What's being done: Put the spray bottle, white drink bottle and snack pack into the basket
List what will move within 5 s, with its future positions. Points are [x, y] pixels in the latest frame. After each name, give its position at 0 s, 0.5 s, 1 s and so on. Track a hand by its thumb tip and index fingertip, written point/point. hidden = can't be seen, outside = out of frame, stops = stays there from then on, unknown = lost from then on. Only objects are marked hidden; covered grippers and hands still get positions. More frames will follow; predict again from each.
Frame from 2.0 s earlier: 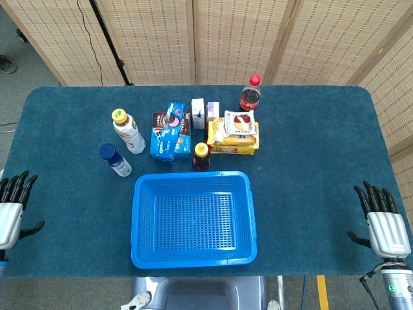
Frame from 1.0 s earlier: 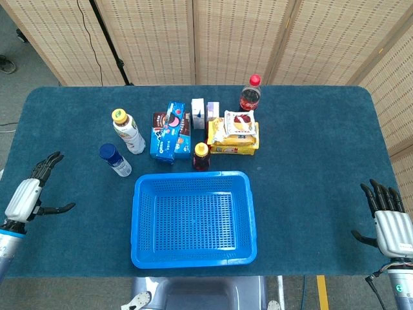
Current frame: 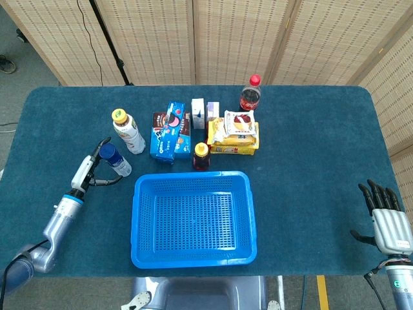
white spray bottle with blue cap: [116, 160] [110, 157] [94, 150] [127, 171] [191, 201] [213, 206] [213, 217] [199, 225] stops
left robot hand: [122, 176]/[110, 138] [113, 163]/[116, 147] [98, 158]/[104, 143] [127, 182]/[138, 162] [188, 209]/[200, 190] [210, 212]/[222, 190] [195, 206]/[210, 174] [139, 183]/[132, 132] [88, 151]/[65, 115] [121, 147]/[100, 119] [134, 140]/[113, 109]
right robot hand: [351, 231]/[359, 185] [350, 231]/[358, 185] [350, 232]/[358, 185] [349, 232]/[356, 185] [350, 232]/[357, 186] [349, 233]/[355, 187] [348, 234]/[354, 188] [343, 236]/[347, 190] [340, 236]/[343, 191] [341, 235]/[345, 189] [344, 234]/[349, 189]

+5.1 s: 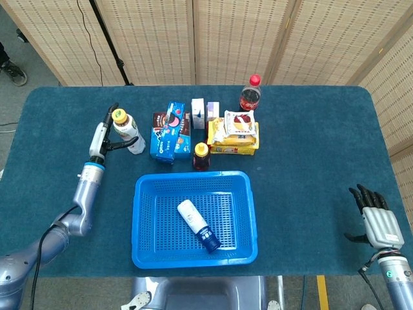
white spray bottle with blue cap: [199, 225] [199, 225] [199, 225] [199, 225] [199, 225] [203, 224] [215, 220] [217, 220] [215, 223] [219, 213] [219, 213]
white drink bottle with yellow cap: [129, 132] [132, 131] [119, 124] [135, 140] [173, 185] [197, 203] [201, 201] [178, 207] [185, 215] [191, 239] [190, 240]
left robot hand: [137, 138]/[116, 107] [141, 131]/[134, 113] [128, 125]/[126, 112] [141, 150]/[149, 129] [174, 201]/[189, 175] [197, 215]/[211, 187] [199, 214]/[215, 173] [179, 220]/[194, 172] [140, 192]/[140, 137] [71, 190]/[54, 137] [50, 199]/[29, 150]
right robot hand: [345, 234]/[350, 189] [346, 233]/[352, 188] [344, 234]/[350, 189] [342, 235]/[347, 189] [342, 235]/[347, 189] [343, 235]/[347, 189] [344, 236]/[348, 190] [340, 237]/[342, 191] [338, 232]/[340, 187] [326, 206]/[328, 160] [298, 171]/[298, 125]

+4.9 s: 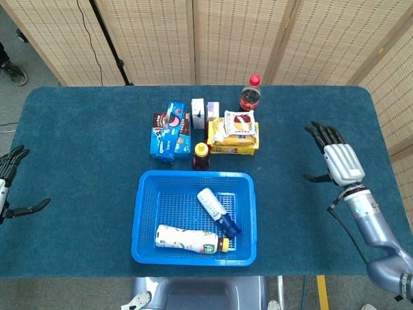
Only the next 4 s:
small white snack pack: [239, 123] [239, 123] [239, 123] [239, 123] [239, 122] [240, 127] [233, 179] [214, 206] [193, 209]
right robot hand: [305, 175]/[306, 128] [271, 157]/[268, 114] [255, 147]/[248, 107] [249, 143]/[241, 110] [248, 136]/[240, 116] [249, 139]/[240, 119] [246, 187]/[231, 167] [229, 212]/[211, 192] [228, 218]/[201, 188]

